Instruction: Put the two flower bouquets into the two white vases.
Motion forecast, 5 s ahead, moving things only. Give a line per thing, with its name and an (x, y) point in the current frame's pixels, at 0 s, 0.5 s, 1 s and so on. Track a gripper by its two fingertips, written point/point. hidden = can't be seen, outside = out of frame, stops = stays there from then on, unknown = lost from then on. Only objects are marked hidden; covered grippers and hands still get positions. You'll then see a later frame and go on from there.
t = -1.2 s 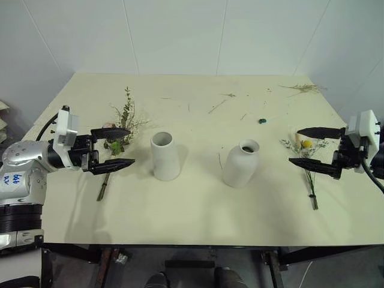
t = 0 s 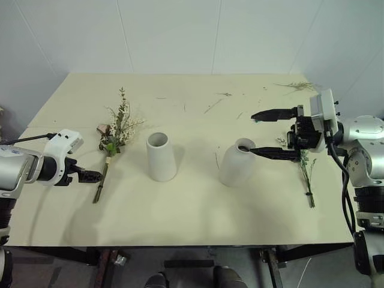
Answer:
pink rose bouquet with white sprigs: (116, 137) (116, 137) (116, 137) (105, 82) (106, 47) (122, 50) (138, 52) (121, 64) (116, 72) (126, 69) (118, 70)
left gripper: (98, 175)/(103, 177) (111, 172)/(116, 174) (109, 170)/(112, 173) (113, 123)/(115, 126) (128, 96)/(131, 98) (146, 100)/(149, 104) (163, 105)/(167, 110) (155, 111)/(162, 128) (143, 118)/(148, 144) (141, 123)/(141, 152) (143, 129)/(138, 161)
right gripper: (251, 117)/(249, 150) (241, 123)/(241, 159) (241, 126)/(241, 164) (247, 126)/(246, 162) (251, 124)/(246, 159) (251, 124)/(244, 158) (251, 123)/(242, 157) (253, 125)/(243, 157) (273, 124)/(259, 152) (313, 141)/(293, 158) (321, 173)/(305, 180)

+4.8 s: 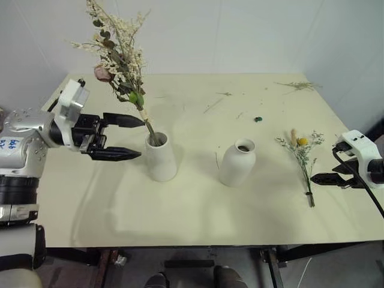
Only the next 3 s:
pink rose bouquet with white sprigs: (122, 68) (113, 71) stops
yellow flower bouquet with green sprigs: (305, 162) (305, 162) (298, 161) (289, 70) (284, 54) (273, 70) (254, 101)
left gripper: (145, 124)/(142, 154) (140, 137)/(134, 170) (141, 142)/(134, 175) (145, 137)/(140, 170) (156, 133)/(152, 163) (160, 131)/(158, 160) (157, 128)/(155, 158)
right gripper: (332, 169)/(310, 179) (304, 178)/(297, 181) (305, 182)/(302, 184) (292, 118)/(289, 119) (263, 98)/(261, 100) (251, 130)/(249, 132) (259, 130)/(247, 143)

